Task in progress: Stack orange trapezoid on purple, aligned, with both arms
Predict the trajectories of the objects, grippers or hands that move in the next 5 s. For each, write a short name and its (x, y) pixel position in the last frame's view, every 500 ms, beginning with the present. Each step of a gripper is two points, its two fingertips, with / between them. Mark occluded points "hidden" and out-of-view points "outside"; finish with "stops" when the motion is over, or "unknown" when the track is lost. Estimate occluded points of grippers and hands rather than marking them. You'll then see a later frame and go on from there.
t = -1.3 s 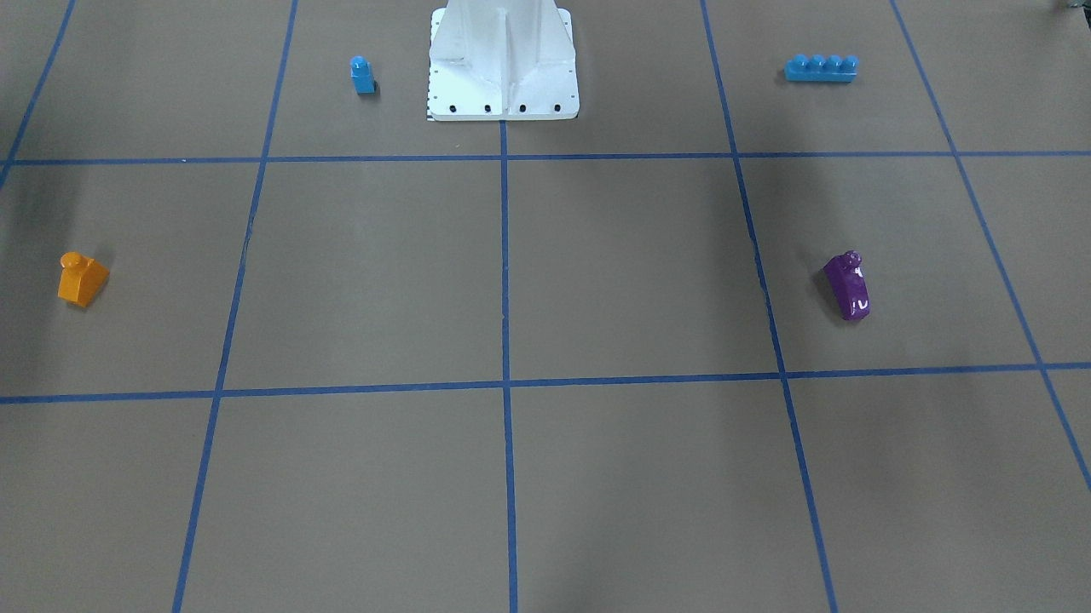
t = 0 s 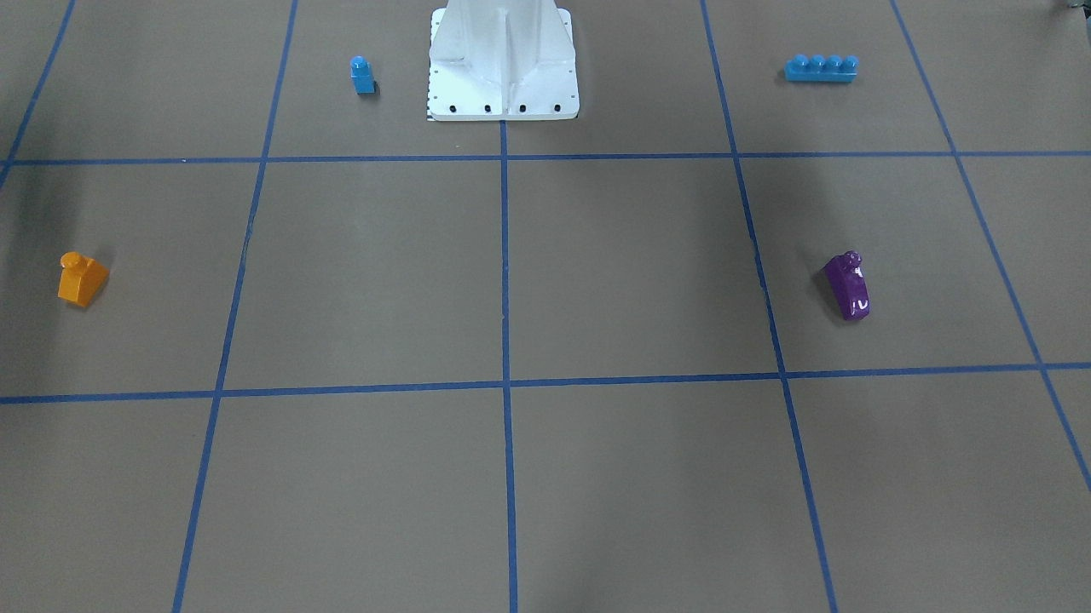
purple trapezoid block: (847, 286) (847, 286) (847, 286) (847, 286) (847, 286) (847, 286) (800, 291) (737, 298) (624, 313) (512, 329) (493, 332)
robot's left gripper: outside (1058, 247)/(989, 239) (929, 247)/(869, 251) (898, 265)/(840, 269) (876, 278)/(822, 280) (854, 278)/(827, 279) (840, 267)/(818, 266) (745, 289)/(722, 281) (576, 300)/(555, 287) (510, 321)/(491, 308) (514, 327)/(496, 315)

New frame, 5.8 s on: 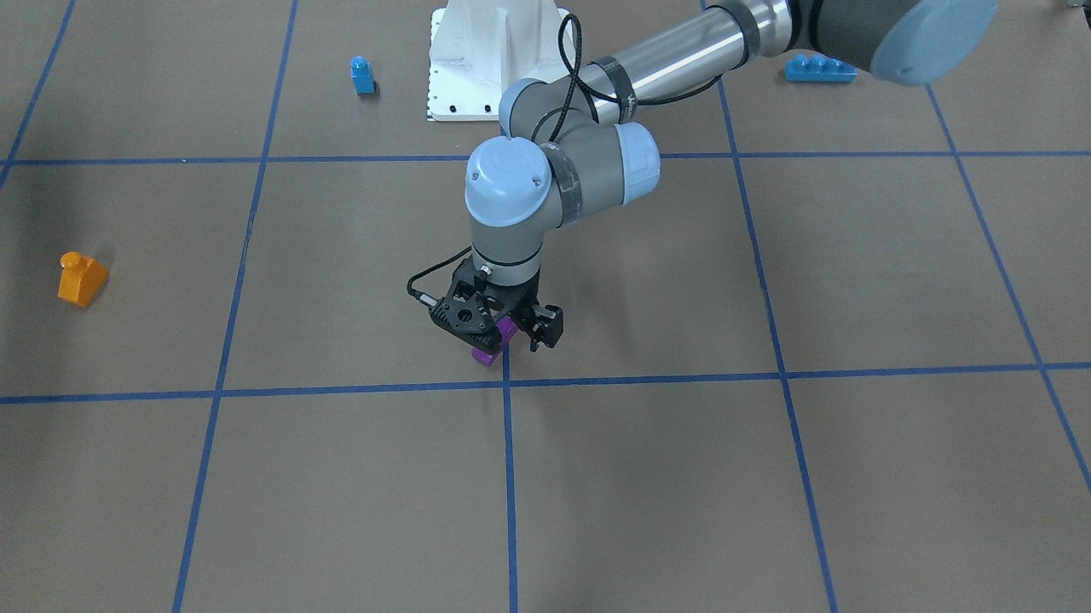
orange trapezoid block: (80, 279) (80, 279) (80, 279) (80, 279) (80, 279) (100, 285) (128, 293) (157, 302) (279, 310) (424, 319) (496, 324)
robot's left gripper: (531, 347)/(481, 318) (593, 380)/(525, 347) (710, 372)/(635, 340) (750, 365)/(673, 334) (757, 361)/(681, 330) (757, 360)/(681, 329) (763, 359)/(687, 329) (884, 369)/(803, 340) (1047, 360)/(961, 335) outside/(1016, 316) outside/(1018, 309)
robot's right gripper: outside outside (77, 276)/(19, 267) (100, 281)/(45, 270) (109, 279)/(55, 269) (110, 277)/(71, 269) (104, 275)/(84, 271) (157, 289)/(137, 283) (308, 290)/(284, 283) (476, 319)/(453, 306) (527, 325)/(506, 313)

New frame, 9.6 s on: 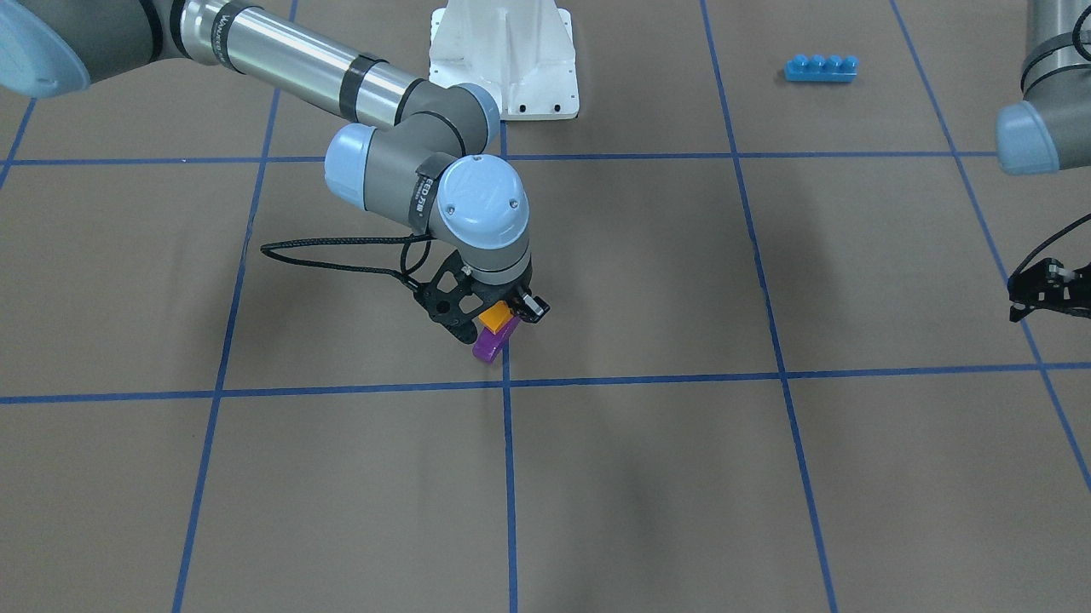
robot's left gripper: outside/(1015, 317) outside/(1015, 318) outside/(1016, 319) outside/(1015, 320) outside/(1018, 321) outside/(1067, 312) outside outside stops
robot's right gripper: (520, 313)/(504, 299) (521, 314)/(505, 299) (524, 312)/(493, 285) (530, 300)/(480, 265) (393, 294)/(335, 272) (102, 332)/(23, 334) outside outside outside outside outside

